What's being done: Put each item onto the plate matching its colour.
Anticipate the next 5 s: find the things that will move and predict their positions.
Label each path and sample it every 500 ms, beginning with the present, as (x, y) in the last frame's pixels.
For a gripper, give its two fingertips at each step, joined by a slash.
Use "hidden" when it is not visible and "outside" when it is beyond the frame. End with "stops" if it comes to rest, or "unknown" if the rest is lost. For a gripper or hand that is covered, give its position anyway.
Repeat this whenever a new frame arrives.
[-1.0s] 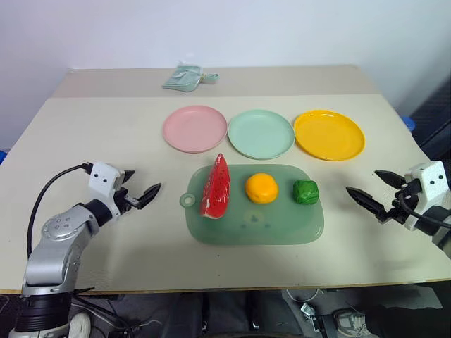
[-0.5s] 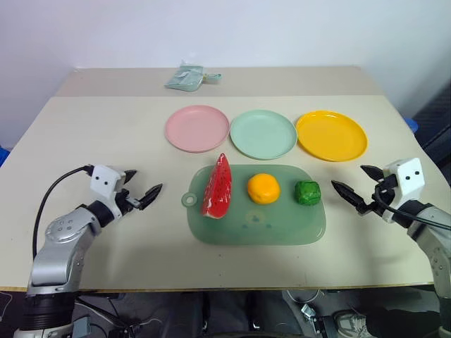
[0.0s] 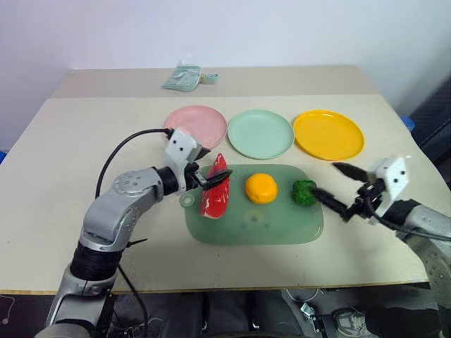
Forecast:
red watermelon slice: (216, 188) (218, 184) (183, 115) (199, 120) stops
orange fruit: (263, 188) (263, 188) (263, 188) (263, 188) (263, 188) (263, 188) (262, 187) (296, 157) (340, 140) stops
small green cabbage: (307, 192) (307, 192) hidden (307, 192) hidden hidden hidden hidden (306, 189) (305, 182) (285, 127)
left gripper: (233, 170)/(211, 150) (227, 179)/(215, 171) (197, 125)/(180, 110) (206, 96)/(183, 94) (197, 157)/(175, 142) (214, 178)/(196, 158) (213, 187)/(194, 164) (210, 190)/(191, 167) (214, 189)/(195, 167) (215, 191)/(195, 168) (199, 192)/(178, 173)
right gripper: (311, 189)/(332, 163) (250, 213)/(268, 184) (247, 198)/(266, 170) (259, 191)/(282, 167) (257, 192)/(278, 168) (256, 198)/(275, 174) (258, 196)/(274, 177) (286, 164)/(300, 150) (317, 151)/(329, 142) (305, 174)/(319, 161) (275, 136)/(294, 126)

